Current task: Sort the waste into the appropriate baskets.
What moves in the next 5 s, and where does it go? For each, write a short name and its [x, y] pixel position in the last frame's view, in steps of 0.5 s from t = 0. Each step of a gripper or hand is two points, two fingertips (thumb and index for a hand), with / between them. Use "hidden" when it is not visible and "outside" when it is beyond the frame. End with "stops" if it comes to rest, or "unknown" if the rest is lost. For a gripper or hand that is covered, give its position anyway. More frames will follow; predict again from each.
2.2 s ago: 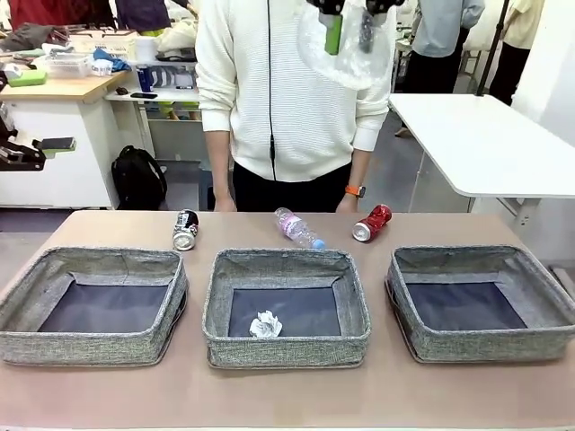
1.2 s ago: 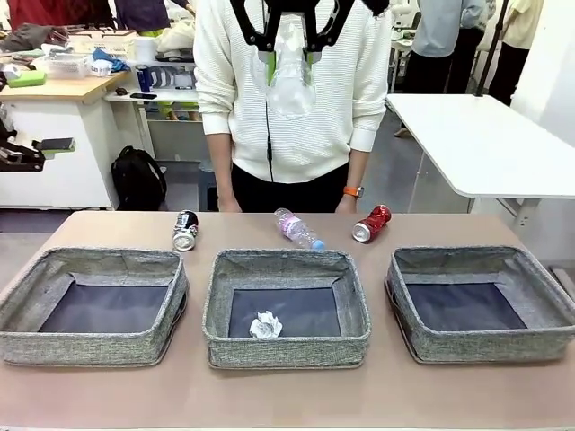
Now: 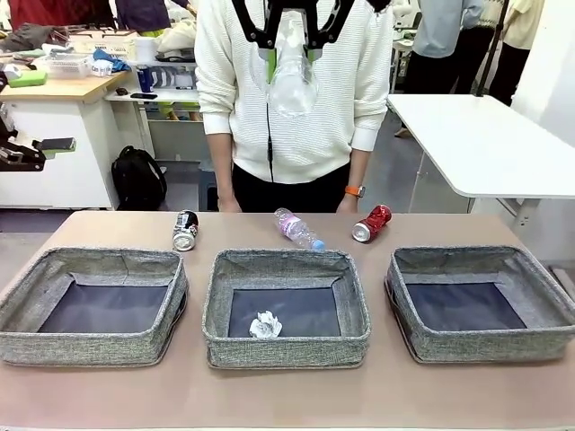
clear plastic cup: [287, 68] [287, 68] [287, 68] [287, 68] [339, 70] [445, 131] [480, 206] [483, 236] [476, 271] [476, 305] [481, 307]
hand on the right: [336, 219]/[341, 232] [360, 157]/[360, 166] [402, 201]/[442, 223] [402, 198]/[441, 219] [405, 198]/[443, 219] [407, 198]/[446, 218] [408, 198]/[447, 218] [407, 198]/[445, 219] [406, 198]/[444, 219] [405, 198]/[444, 218] [375, 207]/[399, 223]
robot's right gripper: [303, 83]/[274, 82] [303, 83]/[274, 82] [303, 83]/[274, 82] [303, 83]/[274, 82] [334, 84]/[306, 84] [474, 130]/[446, 132] [489, 209]/[467, 208] [499, 242]/[477, 240] [514, 238]/[462, 233] [510, 239]/[461, 233] [492, 231]/[443, 216]

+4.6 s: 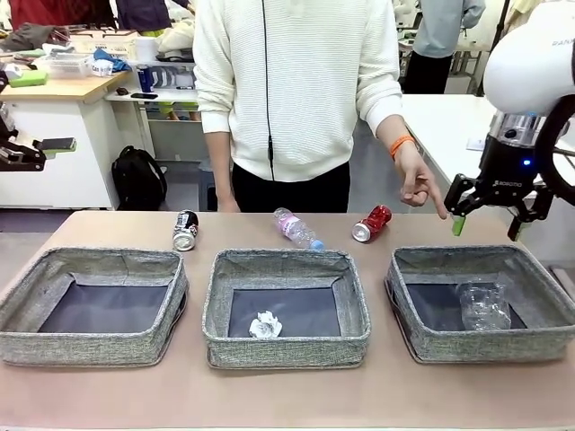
hand on the left: [239, 221]/[232, 233] [229, 221]/[222, 233] [221, 221]/[215, 233] [222, 221]/[215, 233] [235, 220]/[228, 232] [245, 220]/[238, 232] stops
hand on the right: [405, 198]/[445, 218] [367, 209]/[387, 224] [336, 218]/[340, 229] [329, 218]/[335, 230] [333, 218]/[338, 230] [338, 219]/[343, 231] [328, 207]/[333, 222] [311, 187]/[315, 206] [297, 171]/[300, 193] stops
robot's right gripper: [511, 238]/[458, 232] [482, 223]/[436, 202] [480, 165]/[467, 103] [485, 178]/[481, 116] [483, 175]/[478, 111] [485, 175]/[479, 111] [484, 175]/[479, 111] [485, 175]/[479, 111] [485, 175]/[479, 111] [485, 175]/[479, 111] [457, 178]/[446, 120]

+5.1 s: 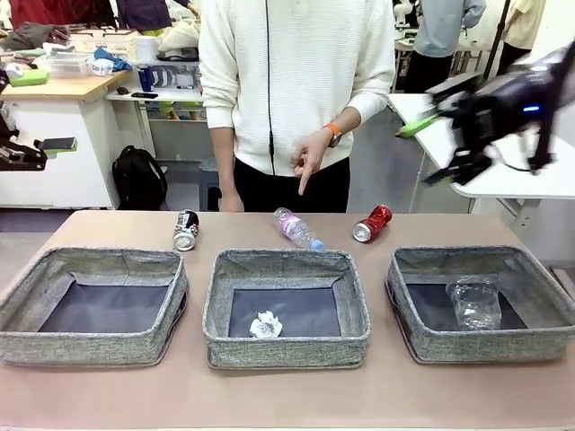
plastic bottle with blue cap: [298, 229] [298, 229] [298, 229] [298, 229] [298, 229] [298, 229] [298, 229] [298, 229] [297, 230] [296, 229] [305, 204]
hand on the right: [296, 171]/[300, 194] [295, 170]/[299, 194] [295, 170]/[298, 194] [295, 170]/[298, 194] [296, 170]/[299, 194] [296, 171]/[299, 194] [296, 171]/[299, 194] [296, 171]/[299, 194] [296, 171]/[299, 194] [296, 171]/[300, 194] [308, 182]/[311, 202]
robot's right gripper: [432, 182]/[414, 130] [330, 208]/[291, 193] [330, 210]/[291, 196] [329, 199]/[294, 198] [318, 211]/[287, 216] [309, 219]/[278, 224] [305, 224]/[275, 229] [293, 230]/[285, 231] [291, 229]/[288, 229] [290, 231]/[289, 231] [290, 209]/[290, 209]

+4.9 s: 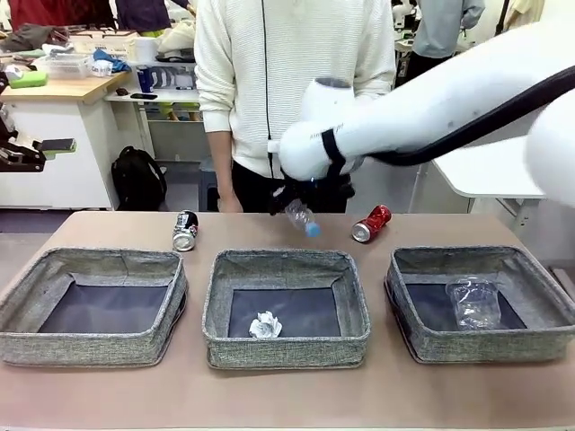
plastic bottle with blue cap: [297, 211] [336, 177] [362, 171] [320, 154] [284, 80] [288, 61] stops
hand on the left: [243, 220]/[235, 232] [229, 222]/[223, 234] [220, 221]/[214, 233] [222, 222]/[215, 233] [238, 222]/[231, 233] [244, 222]/[237, 233] [243, 222]/[236, 233] stops
hand on the right: [304, 174]/[305, 197] [327, 212]/[332, 225] [324, 217]/[330, 229] [327, 219]/[333, 230] [336, 219]/[341, 231] [340, 220]/[345, 232] [335, 217]/[339, 230] [328, 214]/[333, 226] [321, 211]/[326, 223] [373, 211]/[400, 228] [413, 210]/[456, 233]
robot's right gripper: [288, 218]/[288, 218] [312, 183]/[312, 183] [345, 183]/[345, 183] [315, 175]/[315, 175] [273, 106]/[273, 106] [295, 93]/[295, 93] stops

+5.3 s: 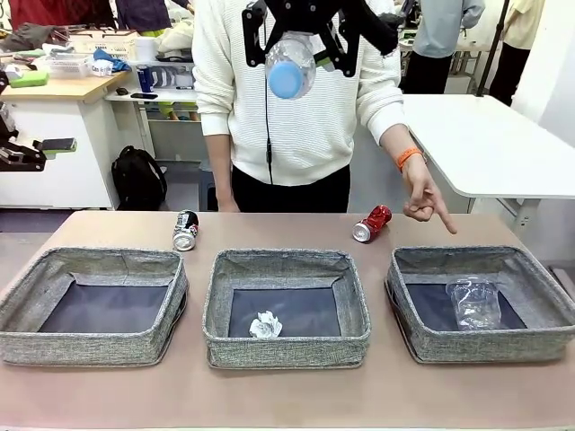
clear plastic cup: [474, 305] [474, 305] [474, 305] [474, 305] [474, 305] [474, 305] [475, 306] [481, 307] [487, 308] stops
plastic bottle with blue cap: [290, 65] [340, 94] [389, 123] [443, 169] [485, 221] [491, 238] [479, 253] [440, 292] [424, 298] stops
hand on the left: [239, 222]/[232, 233] [239, 222]/[231, 233] [238, 222]/[231, 233] [238, 221]/[231, 233] [240, 221]/[232, 233] [241, 221]/[233, 233] [240, 221]/[233, 233] [241, 221]/[234, 233] [240, 221]/[233, 233] [233, 221]/[226, 233] [222, 222]/[215, 233]
hand on the right: [412, 209]/[455, 233] [412, 208]/[454, 231] [412, 206]/[453, 230] [411, 205]/[452, 229] [411, 203]/[452, 227] [410, 202]/[451, 226] [409, 201]/[450, 225] [409, 201]/[450, 225] [398, 191]/[435, 214] [368, 188]/[392, 207] [334, 212]/[342, 225]
robot's right gripper: [297, 96]/[297, 96] [298, 97]/[298, 97] [357, 123]/[357, 123] [443, 190]/[443, 190] [471, 241]/[471, 241] [475, 247]/[469, 247] [480, 246]/[459, 245] [493, 244]/[447, 241] [495, 243]/[443, 239] [463, 208]/[418, 186] [490, 159]/[484, 94]

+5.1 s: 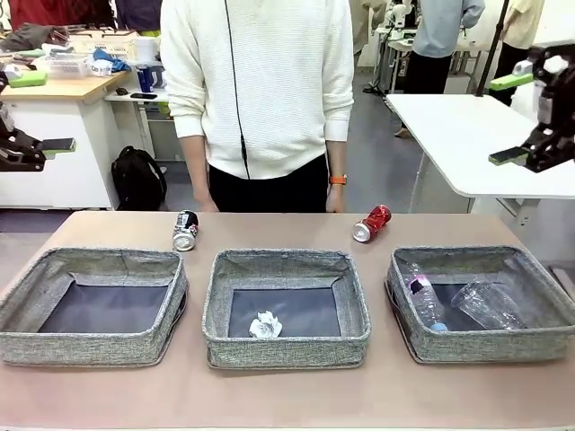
hand on the left: [219, 222]/[213, 233] [225, 222]/[218, 233] [231, 222]/[224, 233] [240, 221]/[233, 233] [244, 184]/[234, 193] [233, 181]/[199, 193] [232, 183]/[196, 196] [232, 183]/[197, 197] stops
robot's left gripper: [46, 82]/[73, 141] [46, 82]/[73, 141] [46, 82]/[73, 141] [46, 82]/[73, 141] [46, 82]/[73, 141] [46, 82]/[73, 141] [46, 82]/[73, 141] [124, 122]/[112, 160] [175, 177]/[140, 184] [185, 175]/[151, 184] [194, 198]/[159, 208]

